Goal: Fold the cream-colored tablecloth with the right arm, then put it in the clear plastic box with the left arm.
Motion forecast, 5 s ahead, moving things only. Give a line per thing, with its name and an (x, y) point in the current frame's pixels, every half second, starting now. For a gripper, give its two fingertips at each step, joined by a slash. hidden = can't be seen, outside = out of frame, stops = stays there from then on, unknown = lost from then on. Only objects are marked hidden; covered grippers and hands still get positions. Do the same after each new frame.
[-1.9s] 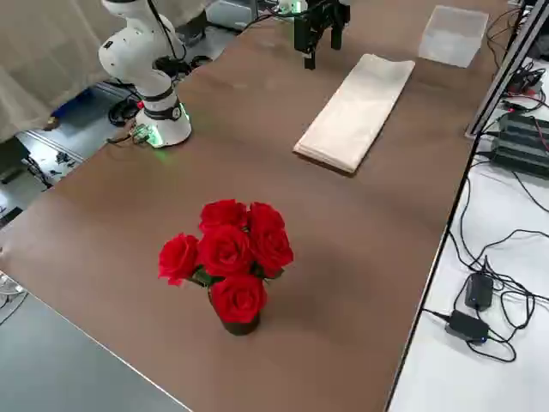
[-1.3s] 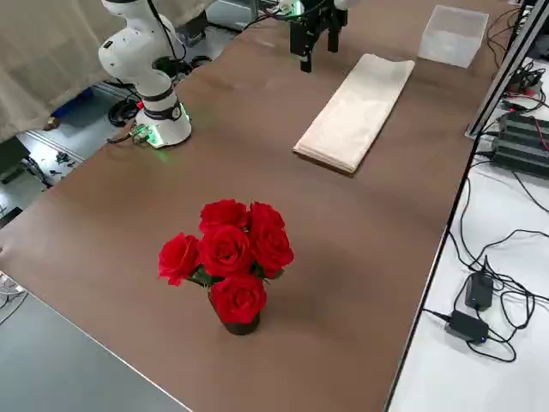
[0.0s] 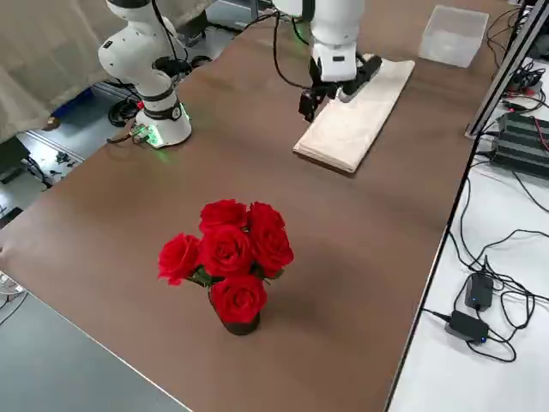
robot's right gripper: (310, 119)/(330, 98) (309, 135)/(327, 111) (317, 152)/(334, 130) (323, 159)/(339, 138) (325, 168)/(340, 148) (323, 169)/(338, 150) (320, 166)/(334, 148) (322, 163)/(336, 145) stops

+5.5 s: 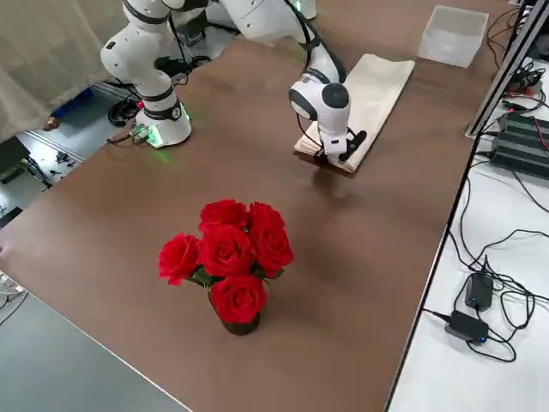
cream-colored tablecloth: (356, 112) (356, 112) (356, 112) (356, 112) (356, 112) (356, 112) (356, 111) (357, 109) (357, 106) (357, 103) (357, 100)
robot's right gripper: (324, 160)/(334, 148) (327, 160)/(336, 148) (327, 165)/(335, 152) (328, 163)/(333, 156) (328, 163)/(332, 157) (330, 160)/(331, 158) (329, 157)/(329, 156) (331, 147)/(332, 147) (336, 130)/(336, 129) (338, 120)/(339, 119) (342, 94)/(343, 93)

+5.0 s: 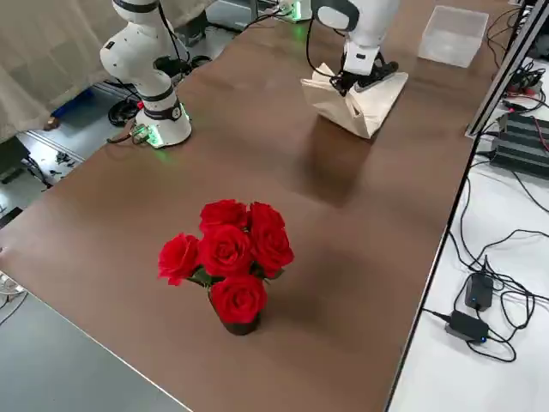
cream-colored tablecloth: (357, 100) (357, 91) (357, 84) (355, 80) (355, 83) (355, 86) (356, 85) (357, 84) stops
robot's right gripper: (342, 94)/(343, 93) (350, 76)/(350, 76) (353, 53)/(354, 52) (352, 47)/(353, 47) (351, 47)/(352, 47) (349, 50)/(350, 50) (348, 48)/(348, 48) (356, 46)/(356, 46) (367, 42)/(368, 42) (364, 42)/(365, 42) (361, 42)/(361, 42)

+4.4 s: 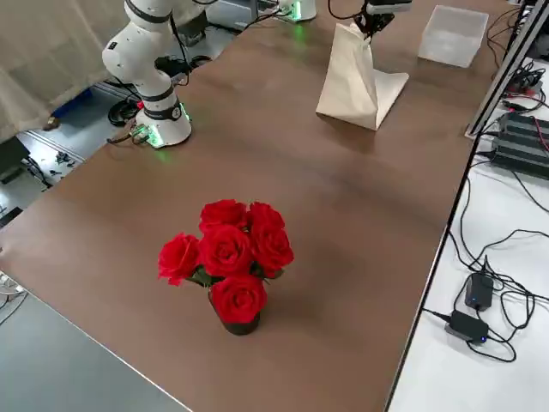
cream-colored tablecloth: (359, 83) (360, 83) (361, 82) (362, 82) (363, 84) (364, 87) (365, 89) (366, 91) stops
robot's left gripper: outside outside outside outside outside outside outside outside outside outside (398, 11)/(403, 10)
robot's right gripper: (365, 42)/(366, 42) (360, 42)/(361, 42) (365, 40)/(366, 40) (368, 36)/(369, 36) (371, 41)/(371, 41) (372, 49)/(373, 49) (370, 53)/(372, 53) (369, 53)/(375, 51) (371, 51)/(379, 48) (367, 53)/(388, 48) (360, 51)/(383, 48)

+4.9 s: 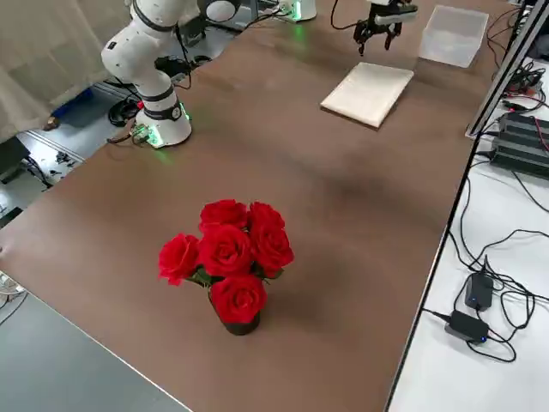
cream-colored tablecloth: (367, 94) (367, 94) (367, 94) (367, 94) (367, 94) (367, 94) (369, 92) (373, 87) (375, 83) (374, 79) (373, 76)
robot's left gripper: (402, 2)/(407, 1) (393, 46)/(397, 44) (390, 67)/(394, 65) (389, 73)/(392, 71) (387, 78)/(390, 76) (388, 80)/(391, 79) (391, 81)/(392, 81) (396, 73)/(396, 73) (399, 64)/(399, 64) (399, 55)/(399, 54) (395, 50)/(395, 50)
robot's right gripper: (360, 53)/(384, 49) (358, 54)/(382, 50) (362, 57)/(386, 51) (363, 70)/(388, 63) (351, 83)/(378, 78) (334, 86)/(364, 78) (308, 71)/(344, 59) (311, 68)/(345, 56) (310, 65)/(341, 54) (321, 84)/(347, 70) (322, 75)/(349, 60)

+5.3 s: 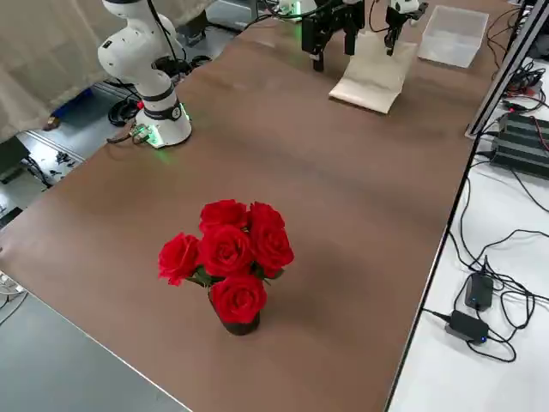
cream-colored tablecloth: (373, 74) (372, 77) (370, 80) (369, 85) (367, 89) stops
robot's left gripper: (389, 53)/(390, 52) (385, 61)/(386, 60) (384, 65)/(384, 64) (381, 78)/(382, 77) (375, 85)/(377, 83) (375, 84)/(383, 78) (381, 76)/(389, 69) (403, 39)/(408, 36) (395, 41)/(402, 43) (380, 51)/(388, 57) (382, 65)/(387, 71)
robot's right gripper: (320, 69)/(348, 54) (318, 66)/(346, 50) (319, 59)/(346, 43) (320, 58)/(347, 42) (320, 58)/(347, 42) (320, 58)/(347, 42) (320, 58)/(347, 42) (320, 58)/(347, 41) (321, 57)/(348, 40) (320, 58)/(341, 39) (322, 57)/(338, 38)

